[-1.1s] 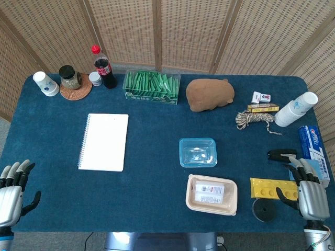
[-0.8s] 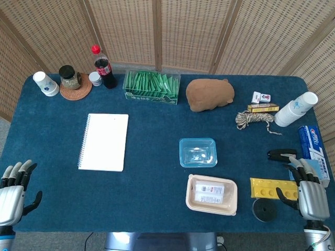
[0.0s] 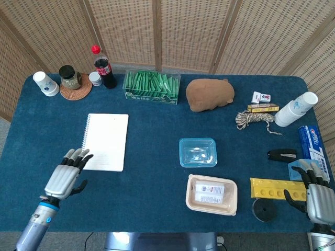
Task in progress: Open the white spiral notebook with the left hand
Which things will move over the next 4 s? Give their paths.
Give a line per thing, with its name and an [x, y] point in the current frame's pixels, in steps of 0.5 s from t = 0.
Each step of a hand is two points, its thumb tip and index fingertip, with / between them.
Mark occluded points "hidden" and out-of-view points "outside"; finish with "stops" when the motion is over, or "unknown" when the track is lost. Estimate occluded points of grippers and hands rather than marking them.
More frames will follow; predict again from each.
white spiral notebook: [104, 142] [104, 142] [104, 142] [104, 142] [104, 140] [103, 138] [93, 138] [82, 140] [83, 140]
left robot hand: [86, 181]/[93, 155] [110, 177]/[120, 152] [118, 173]/[125, 151] [120, 171]/[126, 150] [118, 167]/[124, 143] [103, 164]/[101, 137] [64, 170]/[53, 143] [33, 180]/[18, 155] [30, 183]/[16, 157]
right robot hand: [285, 190]/[292, 167] [289, 191]/[296, 167] [293, 192]/[301, 169] [297, 193]/[306, 170] [300, 195]/[310, 172] [300, 194]/[310, 171] [299, 193]/[308, 169] [294, 192]/[303, 168] [291, 191]/[299, 167]

